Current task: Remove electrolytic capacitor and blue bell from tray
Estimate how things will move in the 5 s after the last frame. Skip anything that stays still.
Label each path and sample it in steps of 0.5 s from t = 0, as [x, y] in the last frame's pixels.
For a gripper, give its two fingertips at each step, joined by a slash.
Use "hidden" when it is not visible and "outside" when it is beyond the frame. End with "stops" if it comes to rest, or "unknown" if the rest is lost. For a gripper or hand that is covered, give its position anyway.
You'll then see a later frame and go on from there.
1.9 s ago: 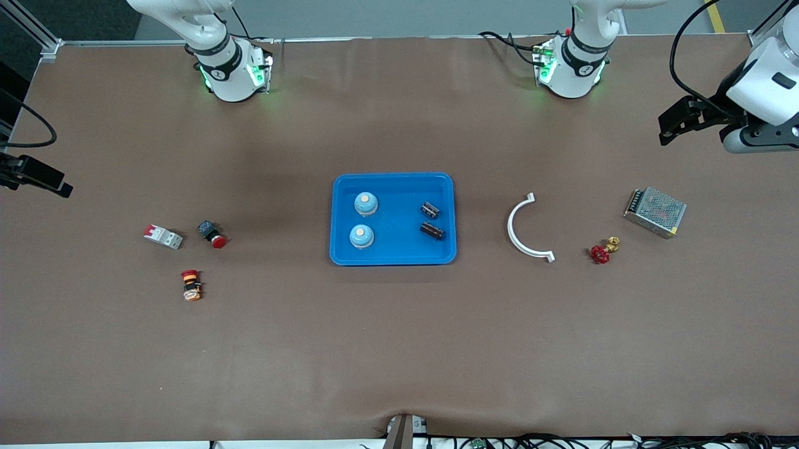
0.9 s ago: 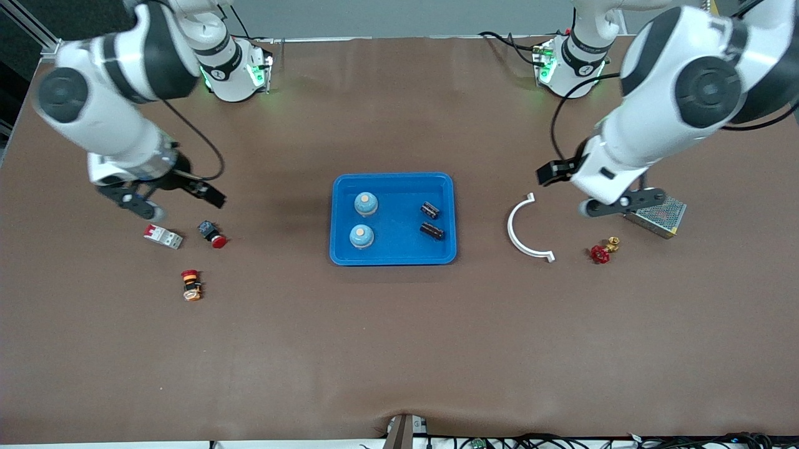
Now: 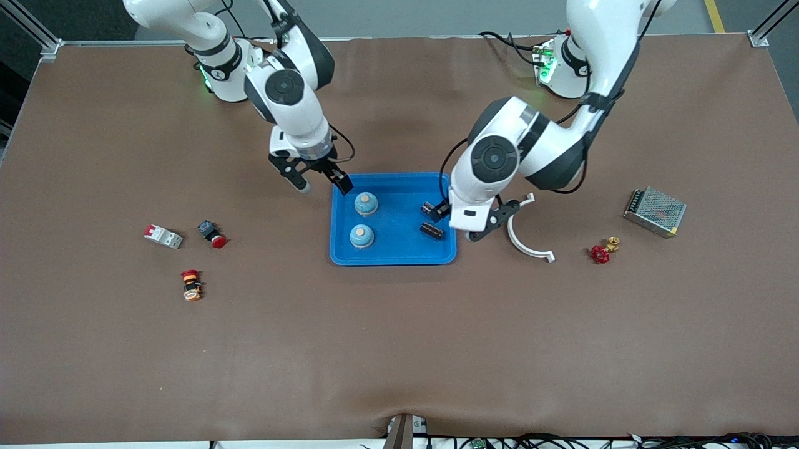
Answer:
light blue bell: [366, 203] [366, 203] [366, 203] [366, 203] [366, 203] [368, 203] hidden hidden hidden [143, 267] [143, 275]
short black electrolytic capacitor: [429, 210] [429, 210] hidden hidden hidden hidden hidden hidden hidden hidden [548, 226]
robot's left gripper: [441, 214]/[469, 193] [424, 216]/[447, 195] [417, 210]/[435, 193] [422, 211]/[432, 202] [426, 211]/[435, 203] [482, 216]/[491, 208] [531, 225]/[541, 217] [540, 225]/[550, 218] [542, 228]/[556, 218] [526, 244]/[552, 223] [476, 242]/[498, 216]
robot's right gripper: [323, 172]/[345, 192] [346, 178]/[366, 199] [354, 187]/[373, 208] [354, 195]/[373, 216] [358, 200]/[370, 214] [361, 200]/[374, 213] [324, 196]/[344, 206] [241, 223]/[265, 224] [160, 253]/[185, 248] [132, 275]/[156, 268] [127, 286]/[150, 279]

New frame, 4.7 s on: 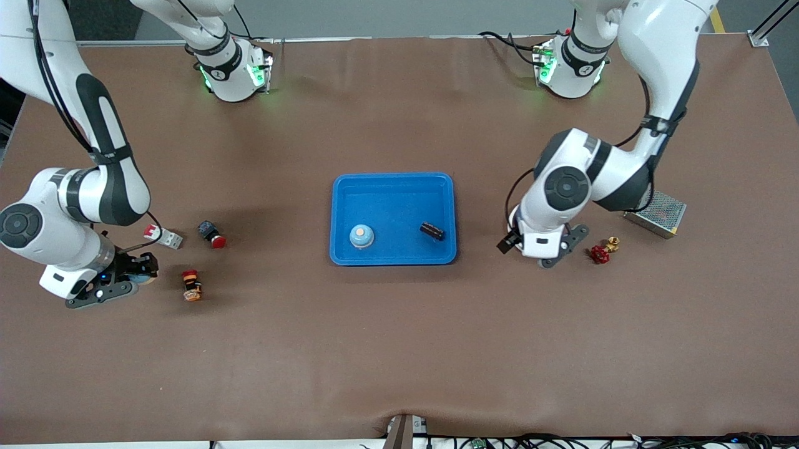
light blue bell: [140, 273] [146, 276] [156, 273] stops
long dark electrolytic capacitor: [432, 231] [432, 231] [432, 231] hidden hidden hidden hidden hidden hidden [546, 286] [546, 286]
robot's left gripper: [507, 245]/[532, 222] [456, 243]/[476, 216] [431, 244]/[447, 219] [424, 238]/[435, 218] [425, 234]/[430, 225] [455, 244]/[461, 236] [511, 265]/[518, 256] [534, 281]/[540, 272] [540, 286]/[546, 277] [540, 298]/[559, 273] [578, 285]/[607, 264]
robot's right gripper: [129, 281]/[153, 275] [134, 283]/[156, 277] [145, 282]/[165, 277] [140, 284]/[172, 278] [183, 269]/[214, 279] [270, 250]/[297, 267] [329, 224]/[355, 243] [341, 221]/[366, 239] [345, 221]/[370, 238] [346, 222]/[371, 239] [352, 228]/[368, 239]

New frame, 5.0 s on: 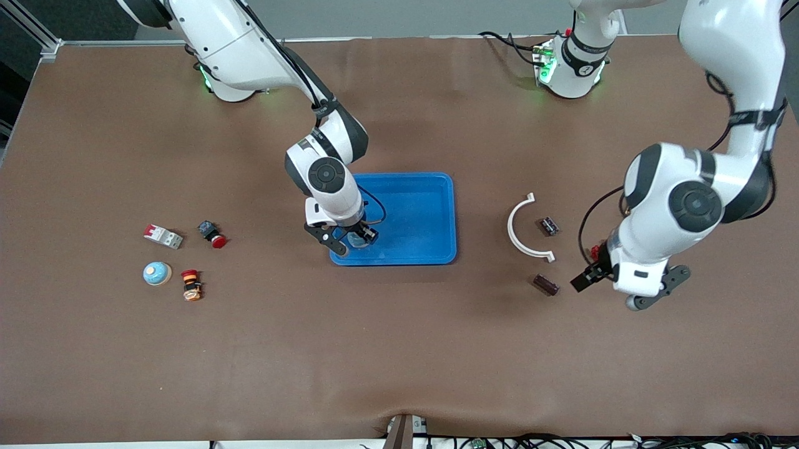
light blue bell: [358, 236] hidden hidden [216, 231] [196, 213] [186, 207] [176, 201] [181, 201] stops
robot's left gripper: [578, 285]/[608, 263] [628, 235]/[672, 222] [651, 193]/[704, 185] [679, 172]/[737, 167] [674, 171]/[731, 167] stops
robot's right gripper: [352, 228]/[368, 240] [328, 215]/[348, 225] [260, 229]/[285, 229] [202, 230]/[227, 225] [191, 213]/[214, 206] [171, 207]/[193, 199] [158, 204]/[179, 195] [168, 202]/[188, 195] [172, 202]/[192, 196] stops

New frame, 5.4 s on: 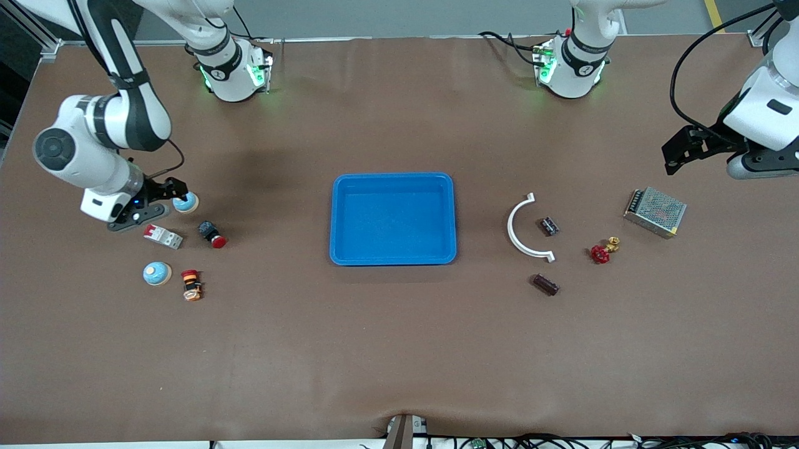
robot's left gripper: [670, 171]/[726, 167] [668, 173]/[724, 169] [667, 174]/[723, 170] [667, 174]/[723, 170] [667, 174]/[723, 170] [655, 171]/[710, 169] [651, 154]/[706, 152] [650, 149]/[704, 148] [651, 144]/[706, 142] stops
robot's right gripper: [150, 211]/[183, 199] [114, 228]/[152, 217] [70, 220]/[116, 220] [52, 212]/[96, 217] [31, 203]/[76, 211] [33, 200]/[79, 209] [33, 200]/[78, 209] [23, 199]/[69, 209] [8, 189]/[55, 199] [20, 166]/[68, 174] [20, 155]/[70, 162]

